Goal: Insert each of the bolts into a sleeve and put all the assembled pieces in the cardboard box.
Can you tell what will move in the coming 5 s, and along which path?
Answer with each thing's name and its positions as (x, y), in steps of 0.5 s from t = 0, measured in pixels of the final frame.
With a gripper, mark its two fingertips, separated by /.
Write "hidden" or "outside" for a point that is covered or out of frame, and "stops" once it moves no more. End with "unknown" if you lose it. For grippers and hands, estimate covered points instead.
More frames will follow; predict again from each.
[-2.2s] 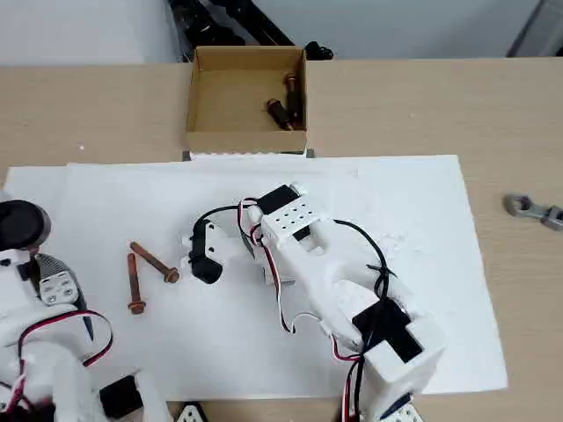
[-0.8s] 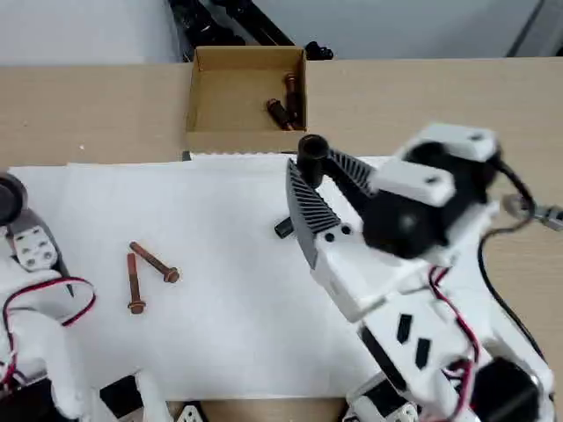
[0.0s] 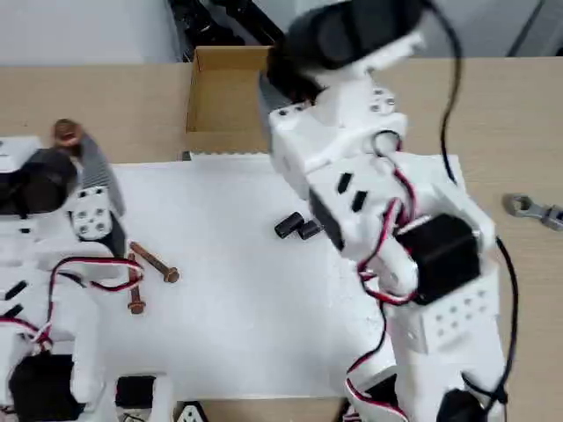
copper bolt: (74, 148) (147, 112) (169, 126) (175, 156) (181, 184) (197, 197) (228, 198) (242, 200) (241, 202) (240, 199) (240, 196)
black sleeve: (283, 72) hidden (281, 225) (271, 227) (255, 230) (249, 231) (250, 233) stops
left gripper: (62, 141)/(84, 133) (135, 108)/(158, 103) (156, 124)/(181, 119) (157, 152)/(185, 146) (159, 175)/(189, 168) (175, 186)/(205, 179) (211, 186)/(239, 183) (227, 187)/(254, 186) (225, 189)/(252, 189) (224, 185)/(251, 185) (224, 182)/(250, 180)
right gripper: (262, 74)/(296, 62) (248, 145)/(278, 133) (265, 202)/(291, 189) (259, 230)/(283, 216) (241, 231)/(264, 218) (234, 232)/(257, 218) (236, 235)/(258, 221) stops

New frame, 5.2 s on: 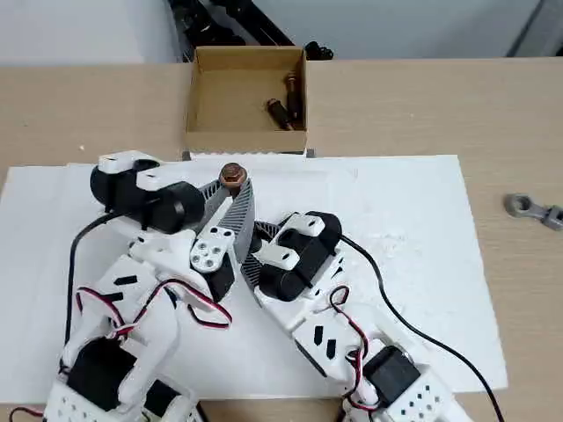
copper bolt: (239, 194) (241, 198) hidden (253, 230) (288, 207) hidden hidden hidden (250, 108) (254, 109) (257, 110)
black sleeve: (251, 236) (251, 236) (252, 237) (254, 238) (288, 214) hidden hidden hidden (244, 122) (248, 122) (252, 122)
left gripper: (223, 180)/(250, 178) (226, 185)/(252, 183) (224, 189)/(259, 193) (208, 187)/(243, 193) (151, 186)/(177, 193) (145, 207)/(174, 212) (120, 207)/(147, 210) (93, 207)/(118, 207) (93, 217)/(118, 216) (100, 235)/(128, 233) (106, 250)/(135, 247)
right gripper: (238, 237)/(259, 222) (238, 237)/(260, 222) (238, 238)/(261, 223) (240, 235)/(263, 221) (274, 214)/(298, 202) (271, 167)/(292, 158) (268, 91)/(287, 84) (260, 97)/(282, 90) (256, 103)/(282, 94) (284, 137)/(313, 129) (314, 171)/(342, 165)

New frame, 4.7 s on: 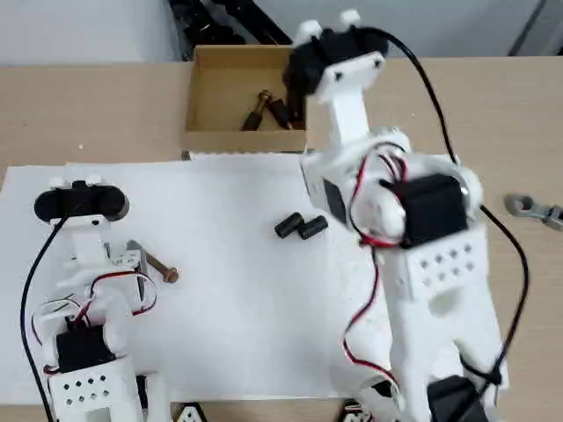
copper bolt: hidden hidden hidden (135, 284) (135, 284) (135, 284) (135, 284) (134, 282) (124, 267) (115, 236) (116, 217)
left gripper: (103, 244)/(132, 241) (108, 254)/(137, 252) (113, 263)/(143, 263) (118, 274)/(146, 274) (119, 286)/(145, 287) (118, 296)/(145, 295) (123, 298)/(148, 298) (123, 294)/(141, 297) (112, 279)/(128, 285) (99, 247)/(112, 255) (97, 221)/(104, 233)
right gripper: (304, 158)/(333, 151) (321, 180)/(348, 174) (337, 202)/(364, 196) (347, 215)/(374, 209) stops

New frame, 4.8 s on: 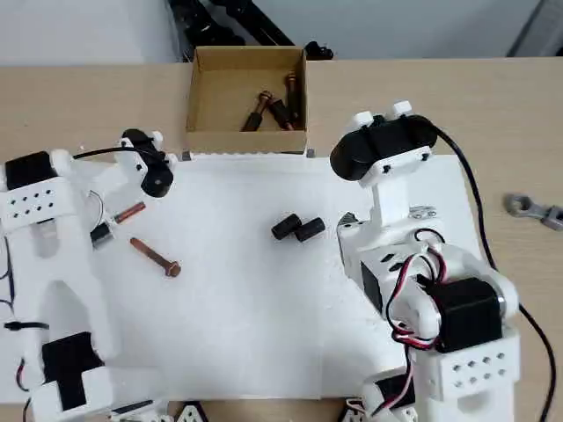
copper bolt: (114, 219) (120, 215) (125, 211) (119, 219) (112, 227) (108, 232) stops
left gripper: (95, 223)/(102, 236) (100, 218)/(106, 230) (105, 214)/(110, 224) (96, 204)/(109, 221) (86, 195)/(109, 217) (84, 199)/(111, 207) (89, 222)/(114, 195) (91, 247)/(104, 215) (96, 251)/(105, 222) (99, 250)/(106, 226) (99, 240)/(105, 225)
right gripper: (347, 215)/(374, 209) (356, 212)/(384, 208) (366, 210)/(394, 207) stops

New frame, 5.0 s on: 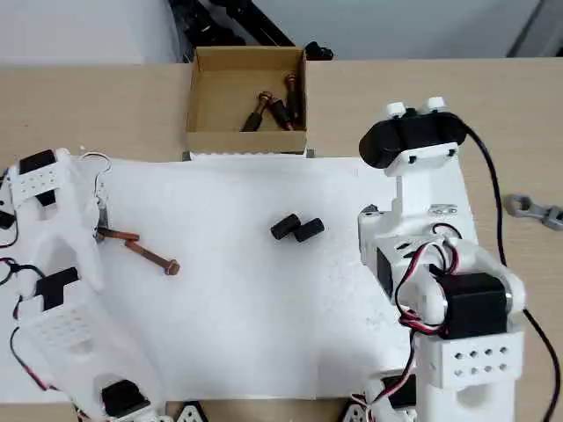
copper bolt: (108, 233) (96, 214) (65, 163) (35, 101) (48, 142) (72, 209) stops
left gripper: (99, 240)/(105, 225) (85, 214)/(95, 206) (55, 160)/(68, 153) (24, 101)/(43, 96) (37, 143)/(58, 140) (62, 212)/(83, 209) stops
right gripper: (369, 207)/(397, 204) (369, 207)/(397, 204) (369, 207)/(397, 204) (367, 209)/(395, 205) (339, 207)/(369, 205) (304, 204)/(336, 204) (261, 211)/(296, 209) (259, 215)/(295, 217) (267, 223)/(295, 221) (262, 220)/(289, 216) (255, 214)/(280, 210)

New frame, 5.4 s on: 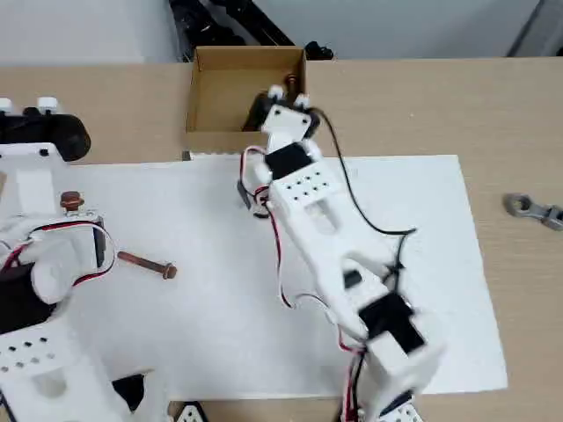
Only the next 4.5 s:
copper bolt: (72, 213) (72, 213) (72, 213) (72, 213) (72, 213) (114, 183) (159, 155) (180, 160) (197, 171) (226, 172)
black sleeve: hidden (276, 143) (298, 168) (337, 203) (357, 226) (328, 226) (282, 237) (264, 242) (254, 238) (256, 242)
left gripper: (62, 215)/(83, 213) (62, 215)/(83, 213) (62, 215)/(83, 213) (62, 215)/(83, 213) (62, 214)/(83, 212) (104, 182)/(125, 180) (148, 151)/(171, 150) (168, 153)/(191, 152) (186, 162)/(207, 159) (215, 161)/(239, 158)
right gripper: (249, 208)/(274, 205) (259, 157)/(286, 154) (282, 173)/(312, 169) (320, 208)/(351, 199) (339, 227)/(370, 216) (312, 226)/(339, 216) (269, 240)/(292, 229) (251, 244)/(273, 231) (241, 240)/(263, 224) (243, 245)/(265, 231)

